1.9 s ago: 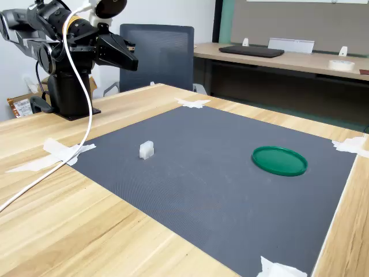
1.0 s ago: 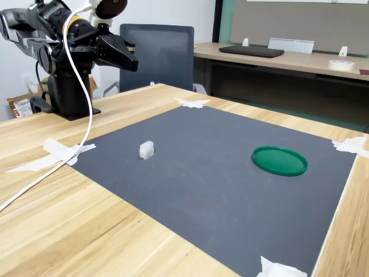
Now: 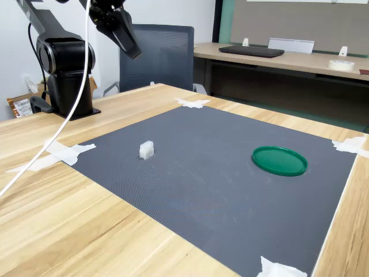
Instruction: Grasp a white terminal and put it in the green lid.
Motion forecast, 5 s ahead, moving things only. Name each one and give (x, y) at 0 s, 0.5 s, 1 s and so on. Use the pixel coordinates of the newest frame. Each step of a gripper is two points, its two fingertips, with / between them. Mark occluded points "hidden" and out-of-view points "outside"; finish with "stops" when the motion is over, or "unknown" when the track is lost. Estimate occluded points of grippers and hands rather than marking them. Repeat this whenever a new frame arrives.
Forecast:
gripper: (137, 56)/(137, 56) (131, 59)/(131, 59) (130, 78)/(129, 78) (133, 91)/(121, 94) (151, 94)/(138, 95) (147, 98)/(137, 105) (145, 109)/(137, 119) (145, 127)/(142, 138) (146, 138)/(143, 151) (150, 144)/(147, 158) (149, 146)/(147, 155)

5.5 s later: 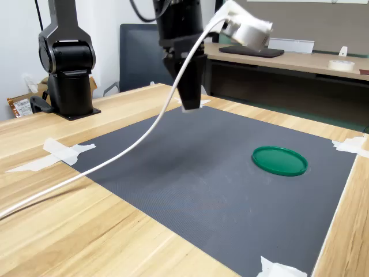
white terminal: (189, 103) (234, 91) (272, 113) (275, 138) (278, 139) (278, 142) (274, 148) stops
gripper: (191, 103)/(191, 109) (233, 88)/(239, 92) (271, 113)/(281, 118) (269, 135)/(280, 142) (274, 133)/(287, 142) (270, 135)/(287, 146) (288, 99)/(305, 105) (256, 34)/(256, 34) outside (140, 74)/(140, 74) (124, 78)/(124, 78)

